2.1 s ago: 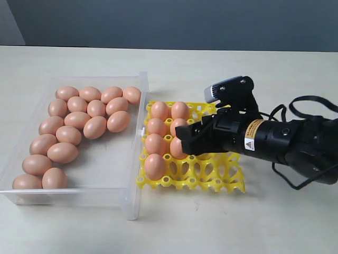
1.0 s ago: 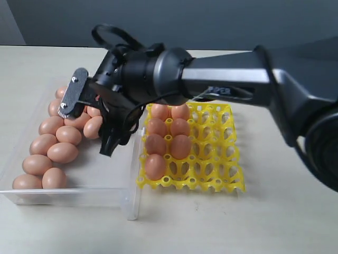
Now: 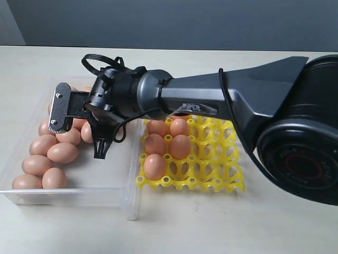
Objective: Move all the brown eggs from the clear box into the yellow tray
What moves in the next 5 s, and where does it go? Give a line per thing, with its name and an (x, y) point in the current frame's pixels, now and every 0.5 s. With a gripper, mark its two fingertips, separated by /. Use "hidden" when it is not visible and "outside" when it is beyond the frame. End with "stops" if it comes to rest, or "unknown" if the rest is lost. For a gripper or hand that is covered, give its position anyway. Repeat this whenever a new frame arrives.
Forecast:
brown egg: (54, 179) (54, 179) (54, 179) (54, 179) (54, 179) (54, 179) (54, 179) (62, 179) (75, 179) (86, 179) (76, 185)
robot's right gripper: (107, 126)/(107, 123) (116, 140)/(118, 127) (109, 143)/(111, 117) (91, 156)/(91, 129) (84, 154)/(83, 137) (88, 151)/(88, 138) (49, 146)/(59, 135) (51, 163)/(64, 148) (57, 172)/(73, 154) (59, 133)/(60, 132) (67, 144)/(68, 143)

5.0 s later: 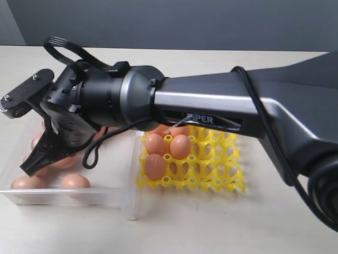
brown egg: (76, 185) (83, 176) (77, 174) (75, 174) hidden hidden (126, 34) (171, 112) (209, 128) (195, 139) (181, 149)
robot's right gripper: (67, 144)/(68, 143) (67, 182)/(85, 167) (56, 181)/(74, 161) (58, 184)/(77, 160) (61, 184)/(78, 163) (50, 75)/(76, 56) (94, 22)/(132, 16) (146, 131)/(169, 120) (194, 140)/(215, 136) (156, 155)/(176, 150) (162, 152)/(182, 149)

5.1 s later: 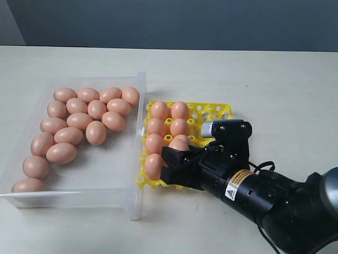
brown egg: (178, 151) (177, 154) (178, 152) hidden (178, 152) hidden (180, 169) stops
brown egg: (96, 133) (96, 133) (96, 133) (96, 133) (96, 133) (96, 133) (96, 133) (94, 132) (93, 132) (94, 120) (87, 83)
robot's right gripper: (163, 152)/(183, 149) (163, 156)/(183, 152) (168, 150)/(189, 149) (166, 152)/(187, 149) (162, 155)/(187, 151) (160, 141)/(185, 137) (92, 95)/(121, 81) (77, 139)/(97, 123) (70, 136)/(91, 121) (84, 140)/(104, 126) (88, 140)/(106, 127)

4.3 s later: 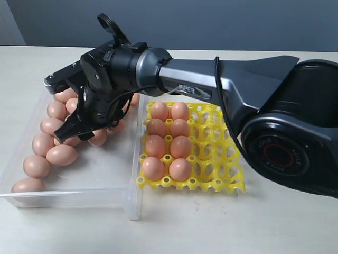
brown egg: (97, 135) (90, 98) (83, 61) (77, 31) hidden (200, 85) (198, 89) (199, 94) (201, 99) (200, 107) (200, 112)
robot's right gripper: (80, 138)/(101, 124) (86, 142)/(105, 129) (80, 116)/(100, 102) (67, 5)/outside outside (200, 98)/(222, 94) (186, 98)/(202, 96) (187, 97)/(203, 95) (190, 99)/(207, 97) (186, 106)/(205, 103) (193, 95)/(215, 91)

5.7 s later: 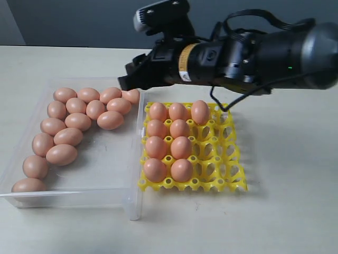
brown egg: (110, 120) hidden hidden hidden hidden hidden hidden (225, 65) (222, 75) (218, 92) (215, 98)
robot's right gripper: (128, 70)/(148, 61) (106, 133)/(119, 116) (97, 126)/(108, 108) (98, 125)/(103, 117) (89, 141)/(106, 124) (86, 141)/(102, 125) (66, 77)/(88, 60) (189, 34)/(216, 24) (207, 96)/(225, 95) (205, 104)/(223, 103) (205, 104)/(223, 103)

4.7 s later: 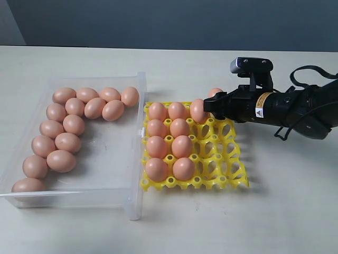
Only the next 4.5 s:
brown egg: (216, 98) (215, 98) (215, 98) (216, 104) (220, 113) stops
robot's right gripper: (206, 104)/(223, 103) (205, 105)/(222, 103) (204, 102)/(223, 99) (205, 102)/(224, 99) (206, 99)/(225, 95) (177, 48)/(201, 41) (138, 91)/(160, 76) (208, 79)/(209, 79) (202, 90)/(202, 90) (203, 100)/(203, 100)

